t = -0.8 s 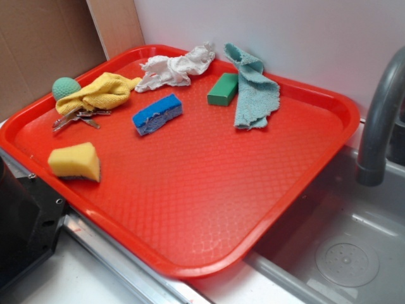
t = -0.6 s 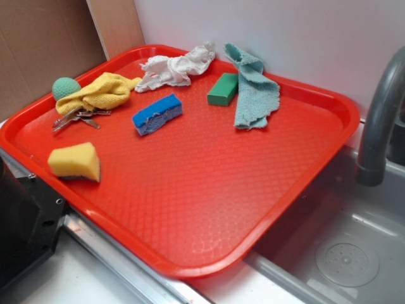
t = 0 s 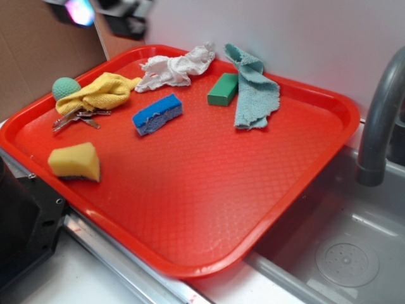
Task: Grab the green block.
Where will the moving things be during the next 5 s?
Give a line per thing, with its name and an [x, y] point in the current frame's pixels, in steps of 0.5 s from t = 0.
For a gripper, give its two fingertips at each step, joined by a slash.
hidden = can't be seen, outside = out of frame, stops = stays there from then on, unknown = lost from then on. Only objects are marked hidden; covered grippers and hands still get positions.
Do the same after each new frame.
green block: [223, 89] [223, 89] [223, 89] [224, 89] [225, 88] [223, 88] [220, 87] [188, 77] [147, 48] [80, 16] [9, 0]
blue sponge: [158, 115] [158, 115] [158, 115] [158, 115] [158, 115] [158, 115] [158, 115] [152, 118] [149, 120] stops
robot's right gripper: [87, 27]/[130, 36] [184, 54]/[227, 60] [187, 75]/[226, 83] [182, 90]/[220, 99] [196, 94]/[234, 99] [202, 83]/[241, 85] [202, 88]/[243, 88] [188, 97]/[215, 101] [144, 55]/[171, 62] outside outside

